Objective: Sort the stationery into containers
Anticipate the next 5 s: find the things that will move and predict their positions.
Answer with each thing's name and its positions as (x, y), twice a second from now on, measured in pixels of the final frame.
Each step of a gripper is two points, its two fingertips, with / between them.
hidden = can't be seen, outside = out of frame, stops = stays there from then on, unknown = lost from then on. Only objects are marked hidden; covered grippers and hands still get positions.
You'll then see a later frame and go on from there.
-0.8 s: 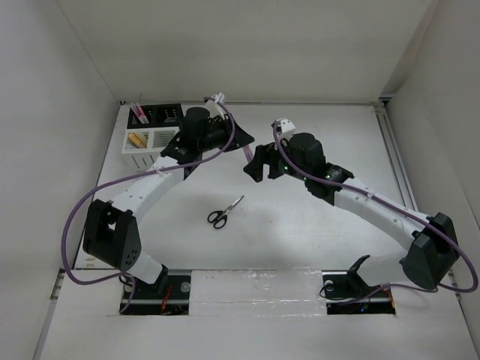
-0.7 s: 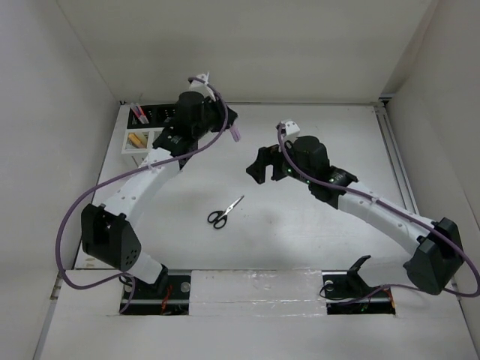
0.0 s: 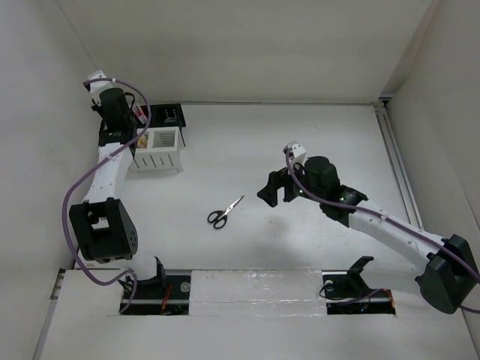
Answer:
black-handled scissors: (224, 214) (224, 214) (224, 214) (224, 214) (224, 214) (224, 214) (224, 214) (224, 214) hidden hidden (233, 198)
robot's left gripper: (112, 110)/(115, 109) (119, 126)/(121, 125) (122, 127)/(126, 124) (121, 128)/(146, 114) (156, 97)/(189, 87) (138, 169)/(166, 151) (149, 172)/(177, 159) (154, 170)/(183, 159) (154, 170)/(183, 159) (154, 170)/(183, 159) (207, 182)/(228, 178)
robot's right gripper: (257, 194)/(275, 183) (254, 197)/(271, 184) (253, 197)/(270, 184) (253, 197)/(269, 185) (242, 194)/(265, 186) (226, 203)/(251, 202) (215, 214)/(237, 214) (224, 218)/(242, 218) (225, 219)/(241, 219) (235, 218)/(235, 218) (241, 202)/(241, 202)

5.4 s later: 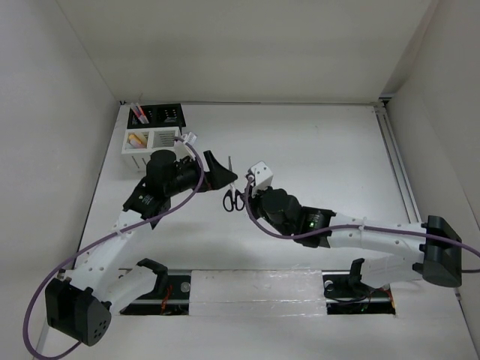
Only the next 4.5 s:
black-handled scissors: (233, 190) (225, 191) (217, 189) hidden hidden hidden hidden hidden (159, 142) (159, 142)
robot's left gripper: (218, 177)/(236, 175) (228, 177)/(230, 177) (207, 153)/(208, 153) (142, 107)/(143, 107) (137, 104)/(138, 104) (143, 118)/(144, 117) (141, 119)/(142, 118) (135, 123)/(150, 108) (124, 98)/(150, 77) (98, 163)/(127, 145)
robot's right gripper: (242, 194)/(242, 194) (235, 198)/(235, 198) (233, 209)/(253, 189) (243, 211)/(263, 192) (244, 217)/(264, 198) (243, 219)/(262, 200) (242, 220)/(262, 201) (241, 221)/(261, 202) (249, 191)/(275, 177) (307, 173)/(337, 166)

